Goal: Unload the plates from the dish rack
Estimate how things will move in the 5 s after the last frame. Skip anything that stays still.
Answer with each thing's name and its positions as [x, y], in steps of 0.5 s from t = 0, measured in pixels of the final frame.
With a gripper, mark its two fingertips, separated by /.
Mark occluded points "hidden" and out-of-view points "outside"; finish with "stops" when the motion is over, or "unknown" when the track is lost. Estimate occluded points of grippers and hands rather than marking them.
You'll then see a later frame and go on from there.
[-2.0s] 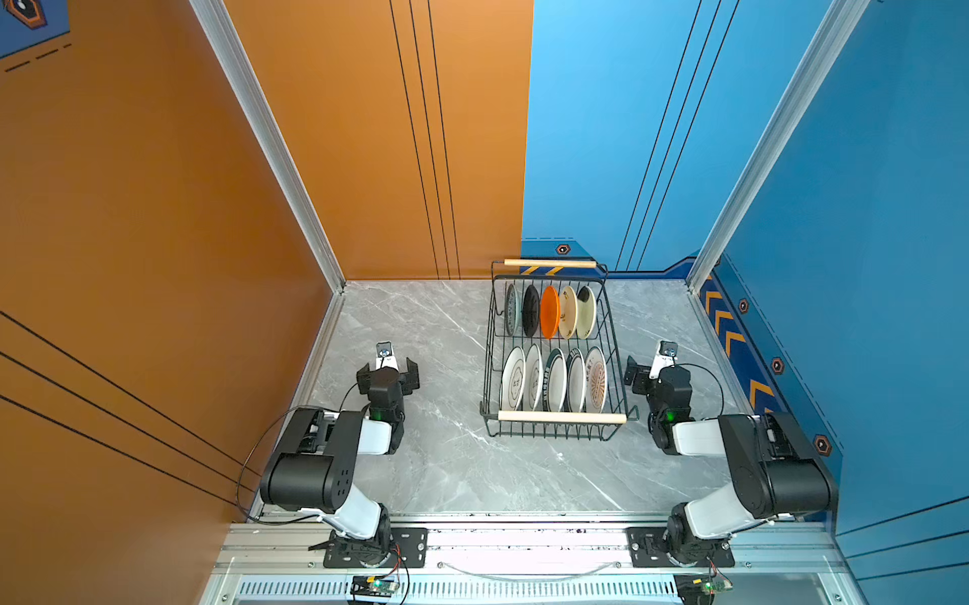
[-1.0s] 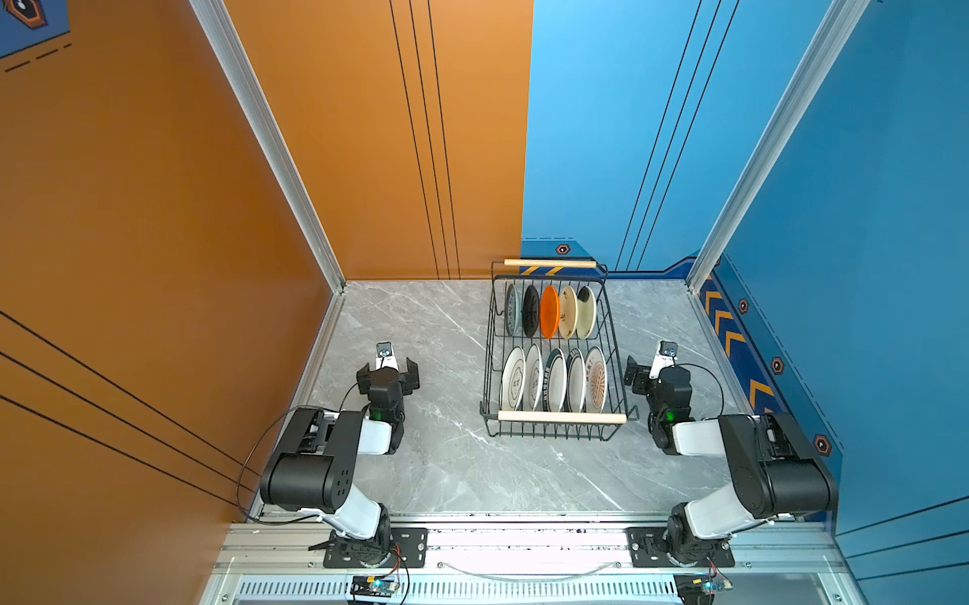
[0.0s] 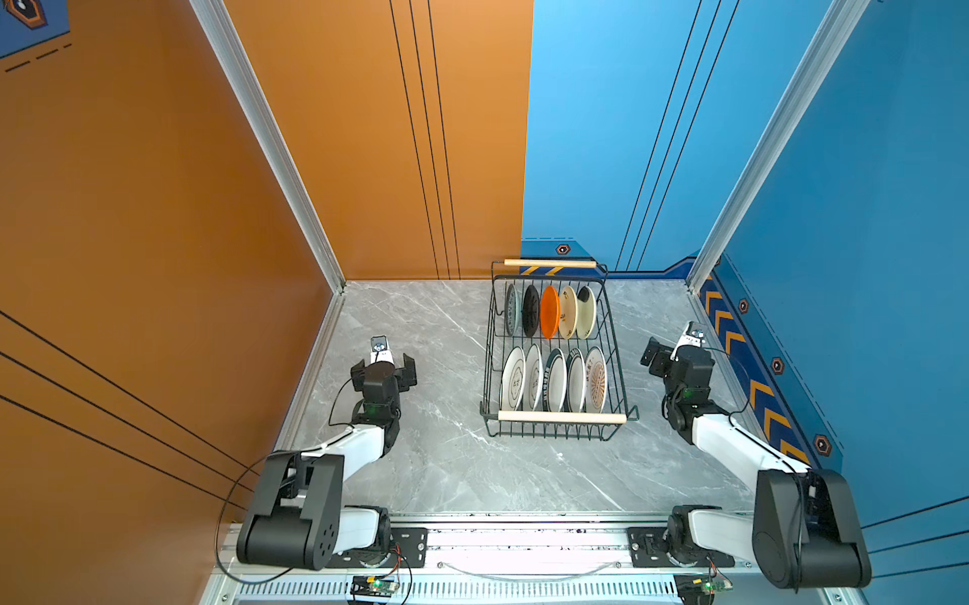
black wire dish rack with wooden handles: [553, 354] [553, 354] [553, 354] [553, 354] [550, 354] [538, 353] [519, 355] [499, 360] stops
white plate with dark rim and emblem: [513, 380] [513, 380] [513, 380] [513, 380] [511, 380] [501, 380] [486, 388] [475, 400] stops
white plate with dark rim and emblem: [533, 378] [533, 378] [533, 378] [533, 378] [530, 378] [520, 379] [505, 384] [491, 392] stops
robot's left gripper: [366, 361]/[404, 356] [365, 368]/[404, 357] [425, 356]/[460, 348] [453, 351]/[488, 345] [466, 353]/[500, 348] [474, 358]/[508, 354] [458, 373]/[493, 368] [440, 391]/[476, 385] [410, 382]/[447, 372] [401, 364]/[439, 356] [402, 360]/[440, 353]
robot's right gripper: [654, 340]/[694, 352] [652, 325]/[689, 341] [600, 317]/[629, 332] [585, 319]/[612, 334] [577, 318]/[606, 332] [560, 322]/[590, 331] [532, 322]/[562, 327] [505, 327]/[534, 327] [546, 298]/[577, 302] [602, 346]/[642, 352] [601, 394]/[637, 402]

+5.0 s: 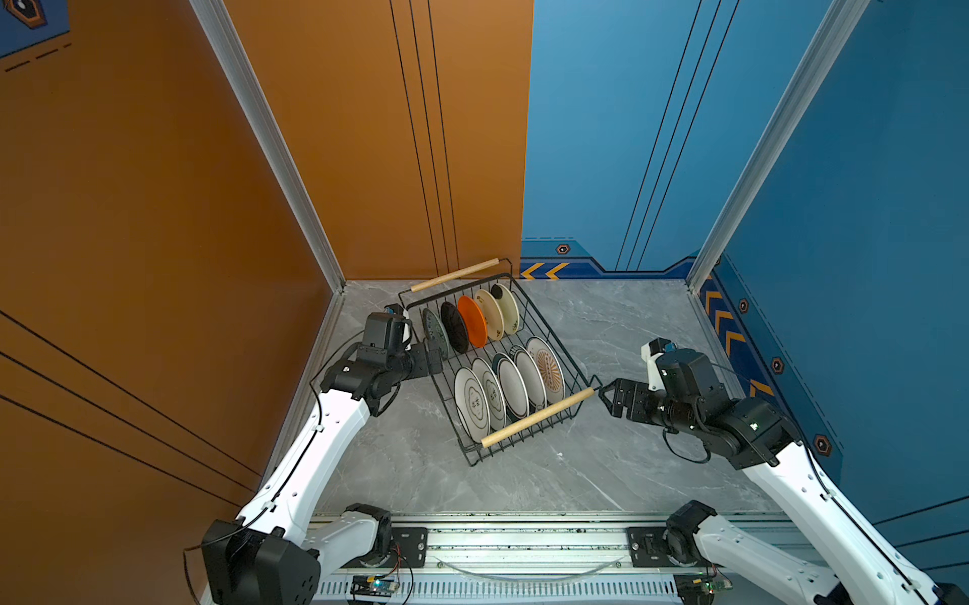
black wire dish rack with wooden handles: [495, 361] [495, 361] [495, 361] [489, 361] [471, 358] [467, 352] [474, 347] [485, 344] [502, 344] stops
white plate with dark rim and emblem: [472, 402] [472, 402] [472, 402] [470, 402] [463, 402] [477, 395] [497, 387] [514, 382] [535, 376] stops
white plate with dark rim and emblem: [489, 393] [489, 393] [489, 393] [486, 392] [478, 390] [487, 381] [504, 374] [516, 368] [534, 364] stops
robot's left gripper: [402, 361]/[440, 353] [412, 367]/[449, 360] [413, 366]/[449, 359] [413, 370]/[449, 363] [409, 375]/[446, 367] [411, 378]/[446, 369] [429, 378]/[464, 371] [424, 370]/[462, 365] [420, 350]/[460, 355] [449, 348]/[485, 364] [484, 347]/[514, 377]
robot's right gripper: [602, 394]/[639, 401] [576, 393]/[607, 402] [570, 395]/[594, 404] [568, 391]/[585, 399] [557, 371]/[570, 377] [565, 346]/[576, 349] [577, 324]/[586, 326] [580, 306]/[587, 305] [585, 292]/[591, 291] [583, 292]/[597, 290] [576, 294]/[606, 291]

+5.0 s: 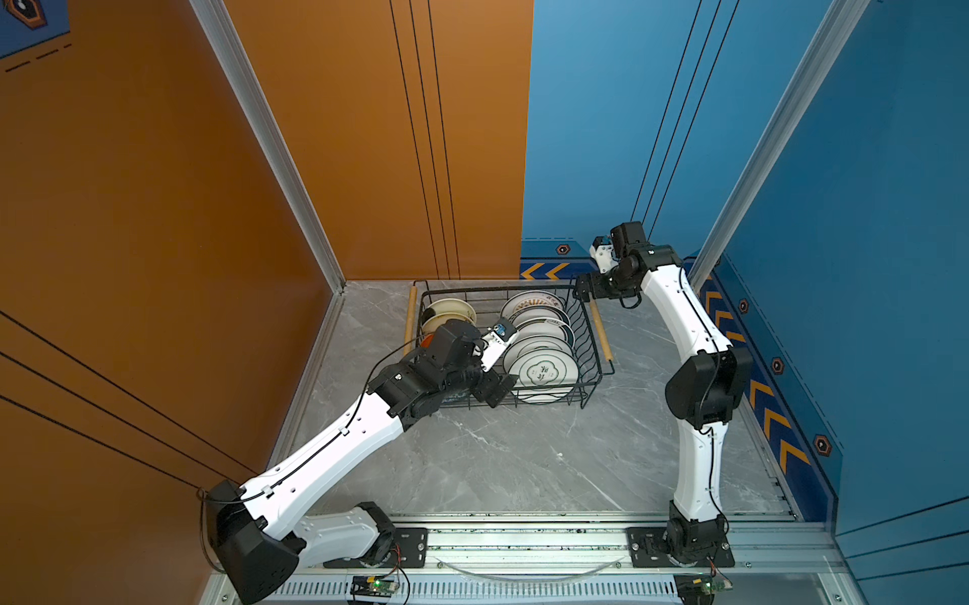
robot's left gripper: [487, 347]/[517, 378] [513, 353]/[537, 387] [521, 350]/[538, 379] [527, 354]/[540, 380] [526, 352]/[538, 377] [521, 344]/[534, 369] [526, 352]/[535, 371] [532, 356]/[538, 369] [532, 362]/[537, 371] stops
robot's right gripper: [576, 294]/[608, 291] [606, 306]/[642, 312] [617, 336]/[651, 347] stops

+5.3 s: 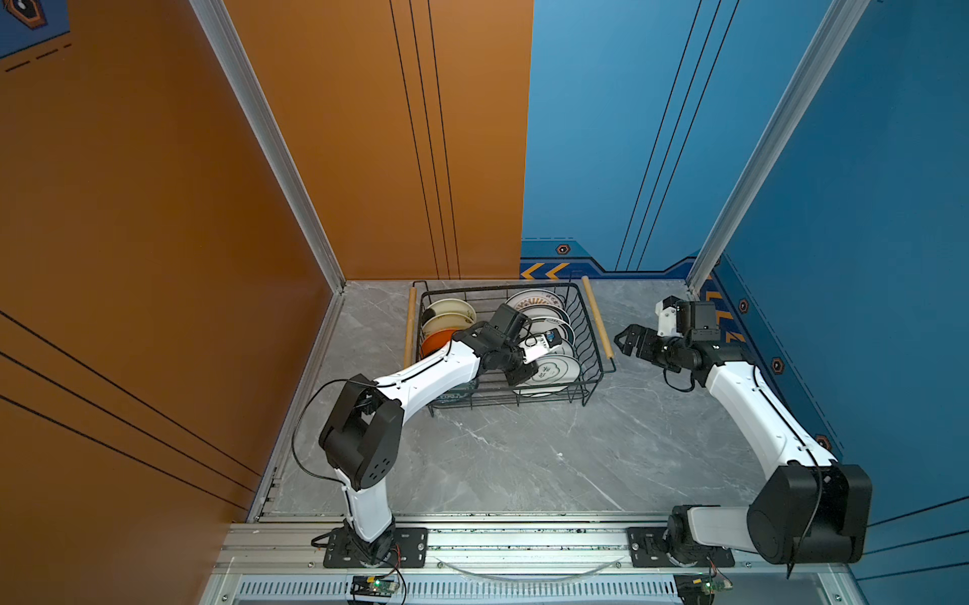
white plate with dark rim and emblem: [545, 374] [549, 356] [544, 358] [532, 374] [525, 390] [521, 394] [517, 392] [518, 386] [523, 377] [528, 368] [530, 369]
robot's left gripper: [535, 365]/[537, 368] [537, 354]/[538, 357] [528, 331]/[530, 333] [520, 372]/[523, 373] [507, 404]/[510, 403] [509, 402]/[512, 402] [500, 401]/[503, 401] [504, 400]/[506, 399] [509, 388]/[511, 387] [515, 382]/[517, 380] [512, 395]/[526, 388]
robot's right gripper: [618, 340]/[651, 352] [620, 338]/[652, 351] [635, 323]/[669, 339] [622, 342]/[644, 356] [576, 390]/[592, 398] [561, 401]/[576, 407] [551, 400]/[564, 407] [540, 396]/[551, 402] [541, 392]/[545, 395] [546, 385]/[547, 387] [549, 386]/[550, 387]

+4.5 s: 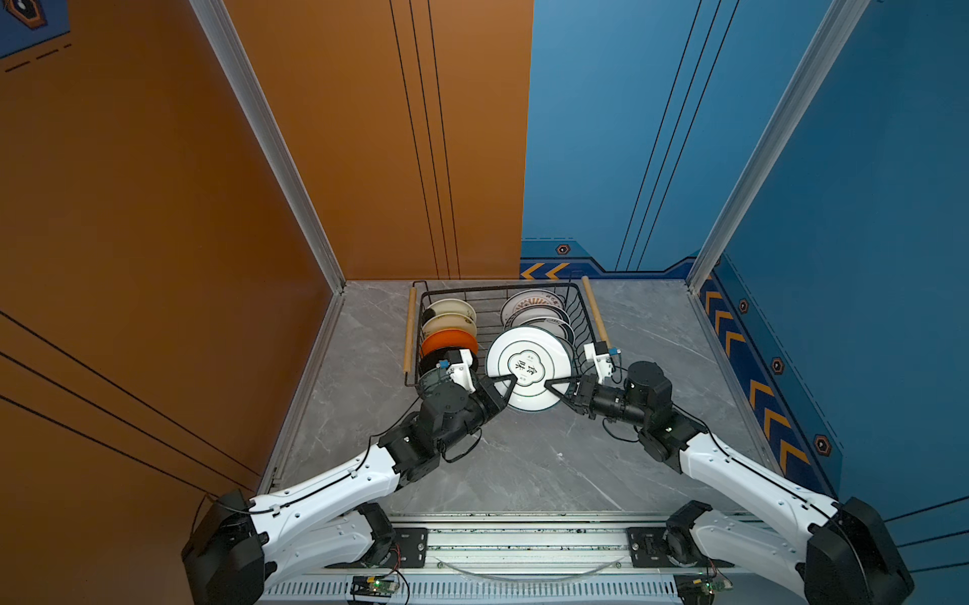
white plate with dark rim and emblem: [528, 368] [530, 369] [541, 352] [592, 353] [643, 354] [668, 367] [660, 386] stops
robot's left gripper: [515, 382]/[517, 380] [512, 395]/[526, 388] [494, 392]/[516, 384] [479, 371]/[513, 366] [483, 351]/[522, 353] [479, 352]/[518, 358] [488, 352]/[524, 362] [489, 350]/[525, 361] [494, 348]/[529, 363] [497, 347]/[530, 366] [505, 337]/[535, 359]
robot's right gripper: [546, 385]/[547, 387] [549, 386]/[550, 387] [561, 366]/[562, 367] [635, 326]/[636, 327] [687, 342]/[688, 343] [680, 385]/[680, 386] [669, 404]/[670, 406] [667, 406]/[668, 412] [665, 404]/[670, 422] [664, 390]/[673, 421] [671, 390]/[681, 423]

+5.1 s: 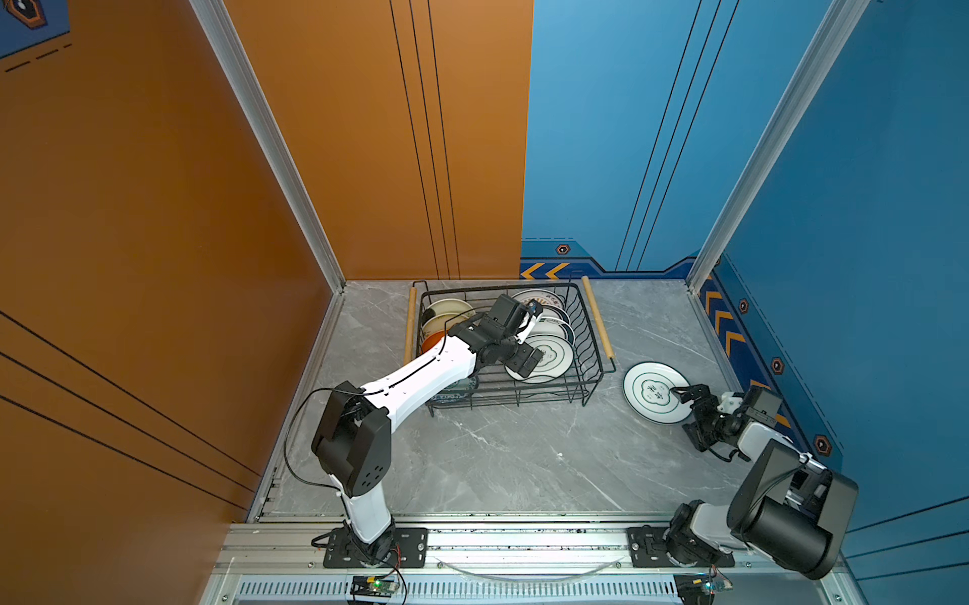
white plate with dark rim and emblem: [541, 358] [541, 358] [541, 358] [541, 358] [543, 358] [545, 355] [546, 353] [545, 344] [544, 333] [537, 330] [526, 333]
robot's left gripper: [506, 337]/[535, 359] [512, 338]/[539, 361] [515, 340]/[539, 361] [522, 341]/[539, 356] [523, 343]/[534, 354] [525, 348]/[532, 354] [526, 349]/[528, 351] [527, 347]/[528, 349] [521, 337]/[522, 338] [501, 322]/[503, 322] [494, 345]/[496, 345]
robot's right gripper: [673, 392]/[683, 425] [682, 384]/[695, 418] [679, 380]/[693, 414] [679, 380]/[693, 414] [677, 380]/[691, 413] [674, 378]/[689, 411] [672, 369]/[687, 400] [665, 360]/[682, 390] [641, 327]/[664, 348] [611, 312]/[629, 328] [565, 326]/[575, 337]

